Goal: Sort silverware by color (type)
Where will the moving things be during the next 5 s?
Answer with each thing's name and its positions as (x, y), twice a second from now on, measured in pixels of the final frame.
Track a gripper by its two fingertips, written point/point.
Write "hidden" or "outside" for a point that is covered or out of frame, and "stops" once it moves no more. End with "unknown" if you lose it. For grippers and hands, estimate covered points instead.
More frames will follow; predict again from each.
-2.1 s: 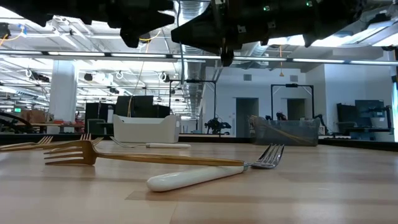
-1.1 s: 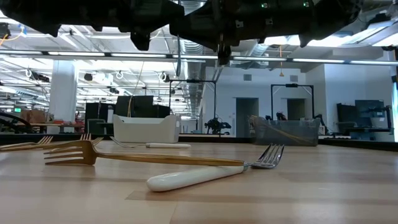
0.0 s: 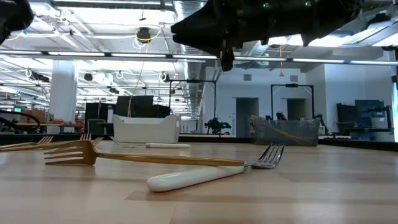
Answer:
white-handled silver fork: (154, 145) (154, 145) (154, 145) (154, 145) (159, 146) (168, 146) (181, 97) (174, 80) (171, 79) (170, 79) (162, 92)
robot's left gripper: outside outside outside (76, 68)/(74, 65) (116, 82)/(116, 81) (134, 82)/(137, 82) (149, 73)/(153, 71) (148, 82)/(153, 79) (154, 73)/(158, 69) (156, 72)/(158, 69) (154, 74)/(154, 74)
robot's right gripper: (172, 32)/(175, 41) (174, 32)/(176, 41) (174, 41)/(177, 49) (168, 119)/(173, 120) (156, 148)/(162, 147) (167, 149)/(168, 149) (171, 91)/(172, 91) (173, 82)/(174, 82) (178, 85)/(180, 84) (174, 83)/(176, 82) (174, 82)/(176, 81)

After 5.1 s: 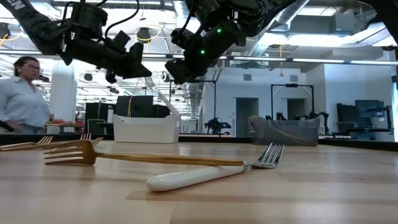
white-handled silver fork: (160, 95) (150, 101) hidden hidden hidden hidden hidden hidden hidden hidden hidden
white-handled silver fork: (215, 172) (215, 172) (215, 172) (215, 172) (215, 172) (215, 172) (218, 171) (233, 168) (228, 169) (223, 170) (218, 167)
robot's left gripper: (151, 75)/(151, 75) (137, 81)/(137, 81) (131, 98)/(135, 97) (151, 90)/(154, 86) (160, 80)/(159, 76) (159, 77)/(159, 72) (158, 77)/(158, 73) (159, 77)/(159, 72) (158, 78)/(159, 74) stops
robot's right gripper: (175, 82)/(177, 82) (187, 96)/(189, 95) (174, 98)/(175, 98) (177, 110)/(178, 111) (210, 137)/(211, 138) (248, 135)/(253, 141) (271, 147)/(274, 155) (284, 152)/(286, 157) (307, 146)/(309, 152) (289, 136)/(293, 149) (287, 154)/(290, 166)

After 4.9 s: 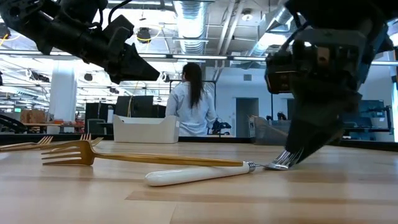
white-handled silver fork: (220, 170) (213, 151) (199, 85) (206, 78) (204, 80) hidden hidden hidden hidden hidden hidden
gold fork: (134, 157) (133, 161) (126, 166) stops
robot's left gripper: (157, 79)/(159, 76) (157, 79)/(159, 77) (171, 54)/(170, 48) (210, 69)/(213, 71) (216, 92)/(217, 95) (200, 95)/(200, 96) (156, 103)/(156, 104) (152, 102)/(154, 106) (123, 118)/(126, 119) (108, 104)/(111, 104) (99, 120)/(106, 116)
robot's right gripper: (289, 146)/(292, 158) (288, 157)/(288, 158) (244, 81)/(244, 81) (238, 74)/(238, 75) (233, 67)/(234, 68) (235, 66)/(237, 68) (240, 64)/(244, 68) (238, 71)/(243, 75) (238, 72)/(243, 76) (219, 102)/(224, 104) (219, 81)/(224, 84)

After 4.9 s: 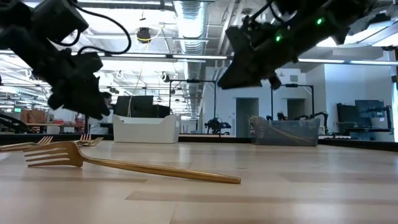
gold fork: (72, 146) (70, 146) (67, 146) (70, 145) (97, 132) (180, 67) (211, 60) (230, 67) (252, 77) (278, 100) (282, 128)
gold fork: (56, 146) (56, 146) (56, 146) (59, 146) (72, 146) (81, 146) stops
robot's left gripper: (102, 117)/(109, 114) (89, 136)/(98, 133) (83, 116)/(92, 115) (74, 144)/(84, 146) (111, 135)/(111, 135) (199, 52)/(199, 52) (213, 23)/(213, 23) (218, 31)/(218, 31) (177, 67)/(179, 65) (153, 85)/(154, 85) (141, 94)/(142, 94)
robot's right gripper: (217, 88)/(222, 91) (225, 81)/(230, 83) (228, 83)/(233, 86) (226, 82)/(231, 86) (227, 79)/(231, 83) (220, 66)/(226, 73) (200, 26)/(208, 42) (205, 53)/(206, 55) (244, 87)/(245, 87) (270, 100)/(271, 99) (282, 110)/(284, 107)

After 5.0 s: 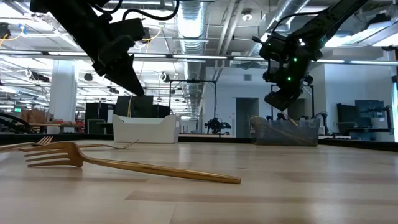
gold fork: (83, 146) (83, 146) (83, 146) (83, 146) (83, 146) (83, 146) (129, 123) (171, 60) (176, 42) (204, 54) (239, 71)
robot's left gripper: (141, 94)/(142, 94) (126, 116)/(128, 118) (113, 147)/(114, 150) (115, 148)/(115, 149) (106, 132)/(106, 133) (99, 149)/(99, 151) (144, 126)/(144, 126) (189, 39)/(189, 39) (189, 25)/(189, 25) (189, 28)/(190, 27) (171, 43)/(173, 40)
robot's right gripper: (282, 110)/(284, 107) (253, 110)/(262, 108) (230, 85)/(238, 86) (234, 83)/(242, 86) (242, 89)/(250, 90) (243, 93)/(253, 94) (208, 72)/(217, 82) (185, 63)/(193, 74) (172, 27)/(179, 39) (177, 45)/(178, 46) (239, 77)/(240, 77)

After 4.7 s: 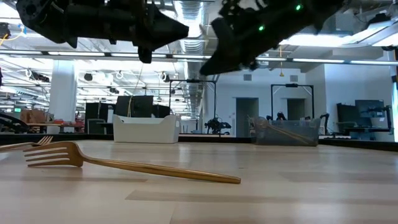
gold fork: (219, 61) (252, 77) (285, 94) (290, 99) (296, 101) (291, 115) (287, 112) (286, 117) (284, 124) (283, 131) (283, 131)
robot's left gripper: (188, 32)/(189, 30) (150, 59)/(151, 58) (132, 77)/(134, 77) (132, 76)/(133, 75) (111, 85)/(112, 84) (106, 91)/(108, 90) (105, 91)/(107, 91) (106, 92)/(108, 91) (101, 103)/(103, 101) (80, 119)/(83, 117) (54, 126)/(56, 125)
robot's right gripper: (196, 70)/(197, 70) (262, 81)/(263, 79) (281, 94)/(282, 93) (289, 99)/(290, 98) (296, 102)/(296, 101) (288, 115)/(288, 114) (286, 116)/(287, 116) (281, 117)/(281, 116) (281, 118)/(283, 116) (241, 108)/(247, 111) (212, 77)/(216, 83)

